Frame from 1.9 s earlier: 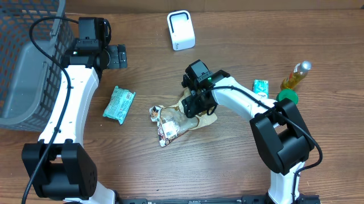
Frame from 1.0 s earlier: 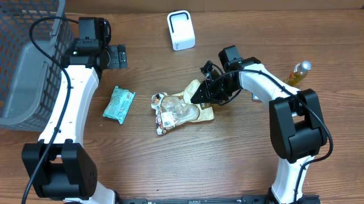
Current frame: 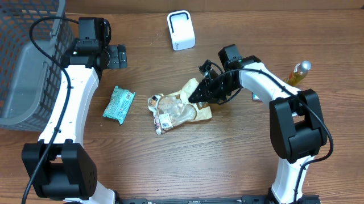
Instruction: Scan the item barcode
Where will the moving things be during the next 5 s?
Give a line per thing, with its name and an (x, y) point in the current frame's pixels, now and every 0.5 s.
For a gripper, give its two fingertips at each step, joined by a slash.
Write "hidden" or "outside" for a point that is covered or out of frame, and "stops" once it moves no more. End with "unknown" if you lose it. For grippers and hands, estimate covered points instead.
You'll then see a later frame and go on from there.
tan and clear snack pouch: (179, 108) (174, 61) (173, 19) (187, 1) (182, 2) (177, 4) (173, 7) (170, 18) (170, 24) (180, 45) (205, 82)
robot's right gripper: (192, 101)/(196, 101) (187, 73)/(190, 72) (195, 17)/(198, 15) outside (198, 9)/(202, 8) (190, 23)/(193, 21) (181, 24)/(184, 23) (173, 34)/(176, 32) (172, 35)/(175, 33) (187, 42)/(190, 41) (219, 78)/(223, 79)

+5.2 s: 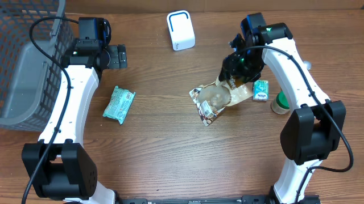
tan and clear snack pouch: (218, 97) (215, 99) (215, 99) (215, 99) (215, 99) (215, 102) (222, 105) (230, 108) (235, 111) stops
robot's right gripper: (221, 78)/(238, 80) (218, 65)/(238, 69) (186, 85)/(203, 84) (187, 101)/(205, 100) (196, 91)/(196, 91) (198, 96)/(198, 96) (221, 113)/(221, 113) (216, 85)/(227, 84) (209, 79)/(235, 76) stops

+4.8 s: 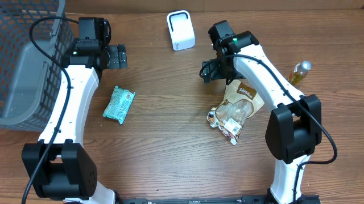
robot's left gripper: (90, 59)/(119, 56) (90, 59)/(119, 56) (90, 59)/(119, 56) (90, 59)/(119, 56) (90, 59)/(119, 56) (90, 59)/(119, 56) (90, 59)/(119, 56) (90, 59)/(119, 56) (90, 59)/(119, 56) (93, 50)/(121, 48) (115, 90)/(115, 90)

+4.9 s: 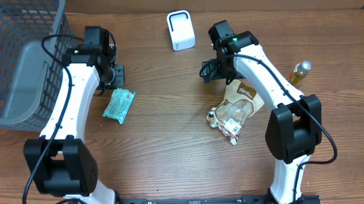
teal wipes packet: (119, 105) (130, 101) (141, 98) (147, 100) (152, 103) (151, 105) (144, 104) (146, 110) (149, 118) stops
robot's left gripper: (114, 84)/(114, 84) (120, 104)/(120, 104) (137, 100)/(137, 100) (170, 92)/(171, 92) (162, 106)/(162, 106) (142, 85)/(142, 85) (141, 93)/(141, 93) (145, 114)/(145, 114) (165, 97)/(166, 97) (138, 110)/(138, 110) (142, 128)/(142, 128)

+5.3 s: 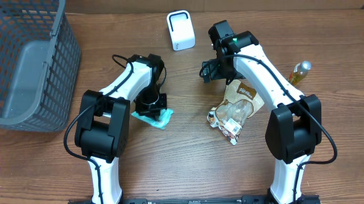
teal wipes packet: (152, 116) (163, 104) (163, 104) (164, 104) (164, 104) (164, 104) (164, 104) (165, 103) (166, 102) (168, 94) (168, 86)
robot's left gripper: (157, 120)/(158, 120) (166, 87)/(169, 86) (151, 85)/(151, 85) (150, 101)/(150, 101) (145, 99)/(150, 98) (148, 98)/(157, 100) (148, 106)/(158, 108) (148, 109)/(158, 111) (154, 112)/(157, 112) (156, 101)/(158, 102) (158, 97)/(160, 97)

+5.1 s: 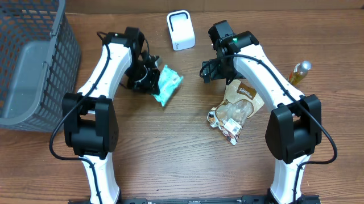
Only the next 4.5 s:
teal wipes packet: (167, 84) (167, 30) (174, 8) (174, 9) (174, 13) (174, 17) (173, 18) (170, 17) (175, 58) (197, 90)
robot's left gripper: (156, 93)/(157, 93) (151, 40)/(153, 40) (154, 11)/(155, 11) (153, 33)/(154, 34) (147, 3)/(148, 3) (162, 17)/(163, 18) (161, 28)/(161, 29) (156, 25)/(157, 25) (168, 70)/(169, 70) (189, 101)/(190, 101)

